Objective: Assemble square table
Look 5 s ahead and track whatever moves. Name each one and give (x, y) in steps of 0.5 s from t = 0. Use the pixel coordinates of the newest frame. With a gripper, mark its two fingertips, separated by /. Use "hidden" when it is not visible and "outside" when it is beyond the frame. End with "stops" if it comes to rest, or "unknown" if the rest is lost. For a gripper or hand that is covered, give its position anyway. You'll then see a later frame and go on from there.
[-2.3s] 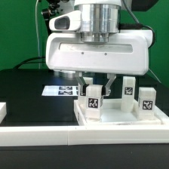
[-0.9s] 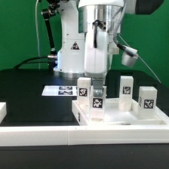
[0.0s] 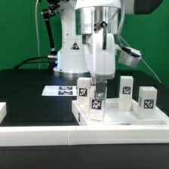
gripper: (96, 93)/(101, 99) (90, 93)/(107, 98) (87, 94)/(113, 97) (83, 94)/(114, 97) (85, 95)/(108, 96) (89, 95)/(103, 96) (91, 95)/(103, 97) (93, 95)/(99, 97) (102, 94)/(101, 97) (104, 95)/(100, 98) (99, 95)/(102, 101)

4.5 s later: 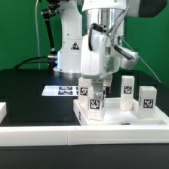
gripper: (104, 95)/(100, 98) (99, 95)/(102, 101) (94, 95)/(108, 101) (89, 96)/(113, 100) (88, 95)/(117, 99) (84, 96)/(115, 98) (92, 97)/(106, 98) (91, 97)/(104, 98) (92, 97)/(101, 99) (96, 97)/(100, 99) (99, 97)/(97, 99)

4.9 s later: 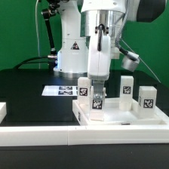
white table leg: (97, 104) (96, 104) (96, 104) (96, 104) (96, 104) (96, 104) (96, 104) (95, 104) (95, 104) (94, 104) (95, 104)
white square tabletop with attached legs: (116, 114) (115, 113) (115, 113) (115, 113) (115, 113) (115, 113) (115, 113) (115, 113) (115, 113) (119, 114) (121, 114)
gripper: (99, 97)/(98, 99) (99, 97)/(97, 99) (91, 95)/(101, 100) (87, 96)/(107, 100) (82, 96)/(110, 99) (81, 96)/(112, 99) (81, 96)/(109, 99) (88, 97)/(102, 98) (89, 97)/(100, 99) (89, 97)/(95, 99) (94, 96)/(94, 98)

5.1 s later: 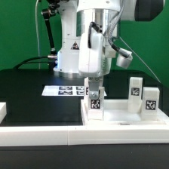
gripper: (95, 96)/(94, 98) (98, 97)/(94, 98) (96, 96)/(94, 99) (89, 96)/(100, 99) (87, 94)/(111, 98) (83, 94)/(113, 98) (90, 95)/(104, 97) (90, 95)/(104, 97) (91, 95)/(101, 97) (94, 94)/(98, 97) (98, 94)/(95, 96)

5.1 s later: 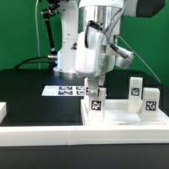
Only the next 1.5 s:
gripper: (97, 94)/(94, 96) (95, 94)/(92, 97) (92, 91)/(96, 97) (97, 89)/(102, 95)

